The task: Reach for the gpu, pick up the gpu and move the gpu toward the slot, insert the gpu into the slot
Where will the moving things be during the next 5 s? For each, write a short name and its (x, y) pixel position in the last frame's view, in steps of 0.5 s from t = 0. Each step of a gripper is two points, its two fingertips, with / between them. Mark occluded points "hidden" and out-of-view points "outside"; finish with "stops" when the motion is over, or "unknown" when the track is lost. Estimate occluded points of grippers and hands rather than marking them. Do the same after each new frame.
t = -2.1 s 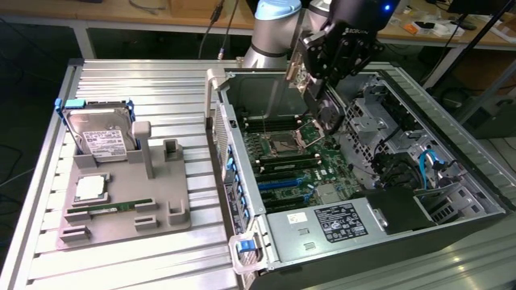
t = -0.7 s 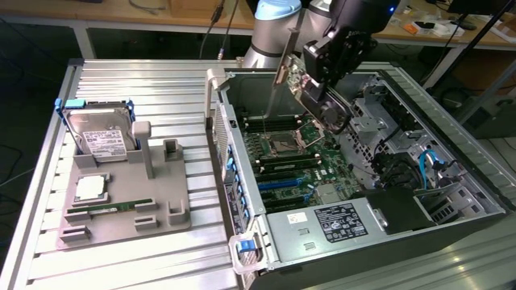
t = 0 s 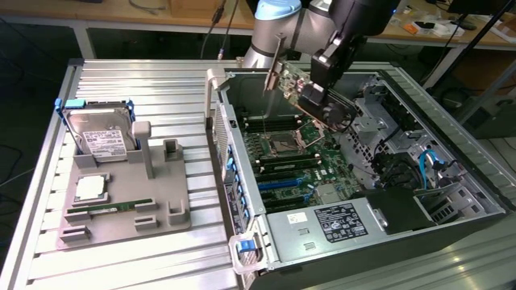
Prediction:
graphics card: (310, 96) (309, 97) (308, 98) (308, 99) (307, 101) (306, 102) (306, 103) (305, 105) (305, 107) (305, 109) (308, 111)
gripper: (321, 95)/(316, 99) (321, 95)/(317, 100) (320, 96)/(317, 101) (319, 97)/(317, 102) (319, 97)/(318, 103) (318, 98)/(318, 104) (317, 98)/(318, 105) (317, 99)/(319, 106) (316, 100)/(319, 107) (316, 102)/(319, 109) (319, 104)/(322, 111)

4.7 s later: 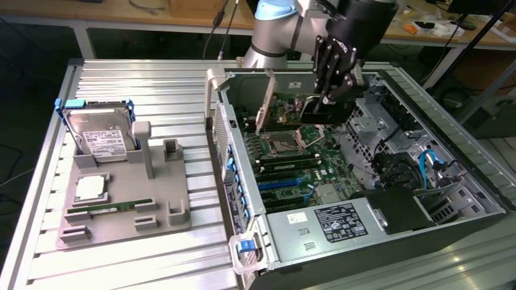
graphics card: (306, 110) (309, 112) (312, 114) (313, 117) (315, 120) (314, 123) (311, 127) (306, 132) (302, 136) (298, 140) (297, 142)
gripper: (316, 103)/(320, 110) (320, 105)/(324, 111) (323, 106)/(327, 112) (324, 108)/(328, 115) (325, 112)/(329, 118) (324, 117)/(327, 123) (322, 120)/(326, 127) (317, 124)/(321, 131) (310, 129)/(314, 136) (306, 132)/(309, 139) (304, 136)/(307, 143)

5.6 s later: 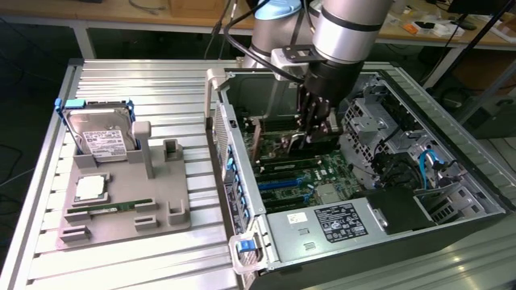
graphics card: (295, 144) (296, 146) (296, 150) (296, 155) (295, 158) (293, 161) (292, 163) (290, 164) (288, 166) stops
gripper: (302, 139)/(305, 146) (301, 142)/(304, 148) (302, 147)/(305, 154) (301, 151)/(304, 158) (300, 154)/(303, 161) (300, 155)/(303, 162) (299, 156)/(302, 163) (297, 157)/(301, 164) (294, 159)/(297, 166) (294, 163)/(297, 170) (291, 165)/(294, 172)

